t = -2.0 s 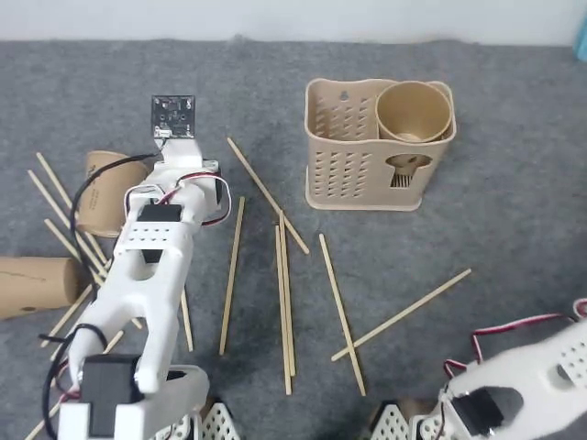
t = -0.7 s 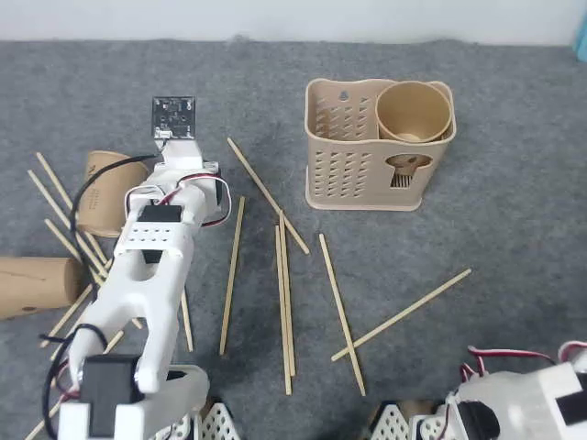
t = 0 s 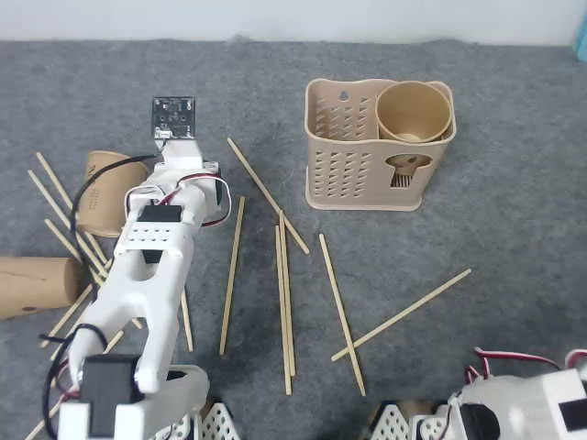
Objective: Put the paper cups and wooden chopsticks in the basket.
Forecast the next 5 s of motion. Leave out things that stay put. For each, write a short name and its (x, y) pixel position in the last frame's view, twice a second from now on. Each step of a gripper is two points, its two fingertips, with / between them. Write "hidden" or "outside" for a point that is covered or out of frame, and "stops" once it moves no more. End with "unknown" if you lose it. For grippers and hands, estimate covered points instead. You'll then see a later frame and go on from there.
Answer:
brown paper cup: hidden hidden (581, 273) (538, 125) (449, 73) (421, 77) (409, 99) (408, 104) (410, 105) (408, 102) (405, 114)
right gripper: outside outside outside (562, 135)/(567, 137) (476, 86)/(484, 88) (446, 88)/(454, 89) (433, 104)/(441, 105) (430, 107)/(438, 108) (430, 109)/(442, 110) (425, 112)/(445, 113) (516, 110)/(538, 115)

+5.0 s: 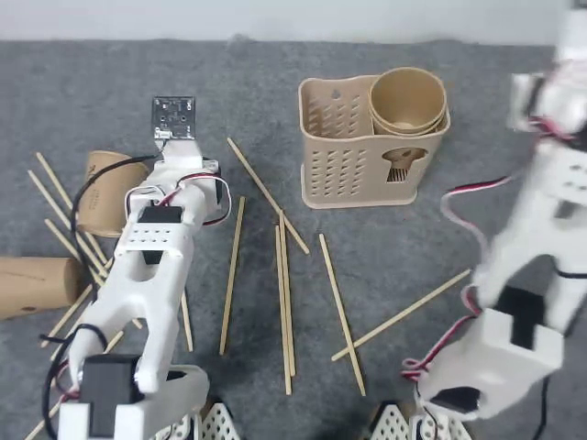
brown paper cup: hidden hidden hidden hidden hidden hidden hidden hidden (516, 269) (511, 267) (502, 265)
right gripper: (516, 110)/(538, 115) outside outside outside outside outside outside outside (541, 262)/(552, 269) (534, 262)/(544, 268) (522, 261)/(531, 267)

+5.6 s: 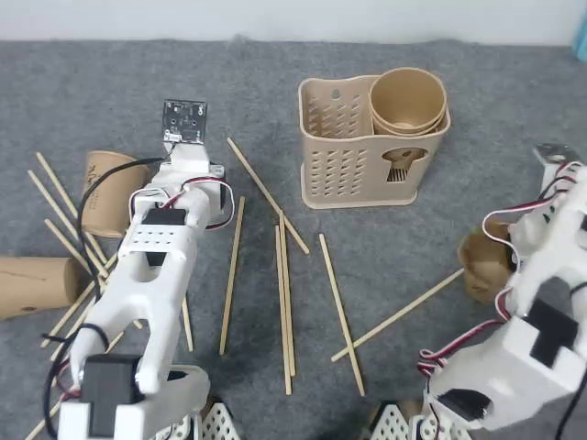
brown paper cup: (491, 263) (548, 176) (476, 109) (429, 75) (419, 89) (408, 104) (406, 107) (406, 107) (406, 108) (406, 110) (405, 113)
right gripper: (507, 260)/(515, 266) (564, 176)/(573, 181) (495, 120)/(504, 124) (451, 87)/(463, 90) (445, 90)/(464, 93) (439, 92)/(465, 97) (429, 101)/(450, 103) (419, 112)/(432, 111) (414, 101)/(423, 100) (422, 93)/(429, 92) (424, 122)/(432, 120)

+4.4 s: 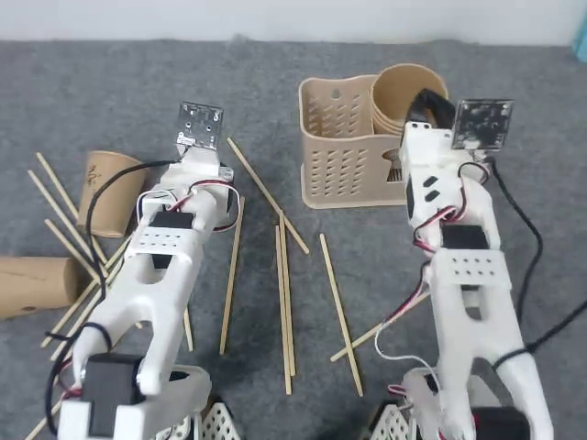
brown paper cup: (111, 194) (111, 194) (111, 194) (111, 194) (111, 194) (111, 195) (111, 196) (104, 210) (92, 242) (65, 271) (41, 282)
brown paper cup: (34, 286) (34, 286) (34, 286) (34, 286) (34, 286) (34, 286) (34, 286) (32, 287) (20, 299) (8, 339) (6, 385)
left gripper: (193, 204)/(202, 206) (193, 204)/(202, 206) (193, 204)/(202, 206) (106, 169)/(116, 165) (91, 150)/(101, 147) (82, 139)/(92, 136) (97, 158)/(108, 155) (98, 180)/(108, 179) (95, 214)/(105, 214) (70, 245)/(80, 247) (49, 258)/(58, 260)
right gripper: (421, 93)/(428, 92) (425, 93)/(432, 93) (422, 235)/(431, 232) (421, 269)/(430, 267) (418, 272)/(428, 269) stops

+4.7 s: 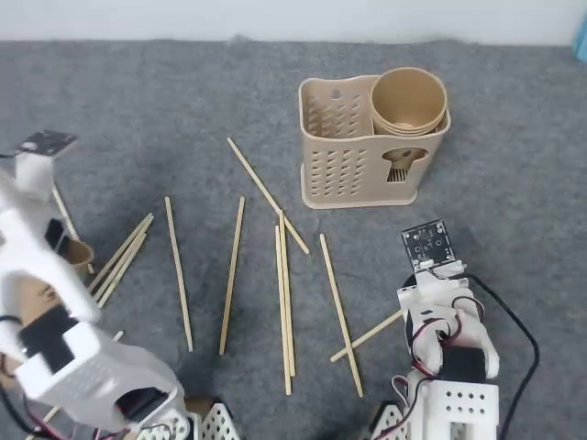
brown paper cup: (51, 280) (34, 283) hidden hidden hidden (32, 160) (34, 159) (34, 159) (36, 156) (37, 152) (39, 147)
brown paper cup: (6, 360) (6, 401) (5, 408) stops
wooden chopstick: (66, 214) (66, 214) (65, 207) (68, 204) (73, 203) (78, 202) stops
wooden chopstick: hidden hidden (60, 210) (64, 209) (68, 207) (73, 206) stops
left gripper: (53, 255)/(62, 258) (46, 259)/(55, 262) (26, 217)/(36, 215) (21, 194)/(31, 190) (20, 178)/(30, 173) (19, 163)/(29, 157) (18, 162)/(32, 155) (18, 161)/(38, 149) (33, 148)/(54, 138) (39, 149)/(53, 142) (40, 119)/(49, 115)

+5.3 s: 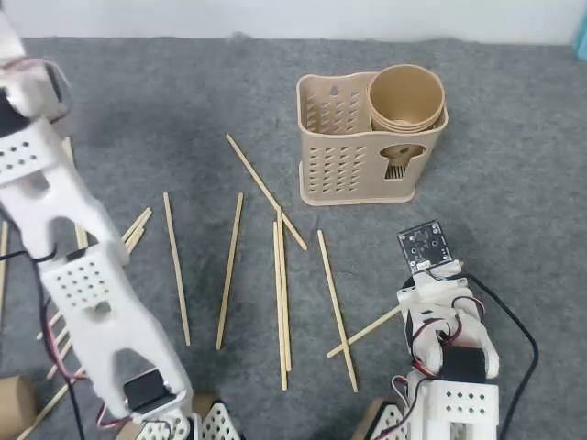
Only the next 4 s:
brown paper cup: hidden hidden (385, 53) (412, 60) (404, 67) (400, 67) (398, 75) (395, 81) (387, 81)
left gripper: (34, 93)/(43, 89) (198, 79)/(207, 77) (362, 64)/(371, 66) (427, 73)/(435, 77) (425, 86)/(432, 91) (417, 95)/(424, 100) (413, 102)/(420, 107) (408, 107)/(416, 113) (400, 107)/(408, 112)

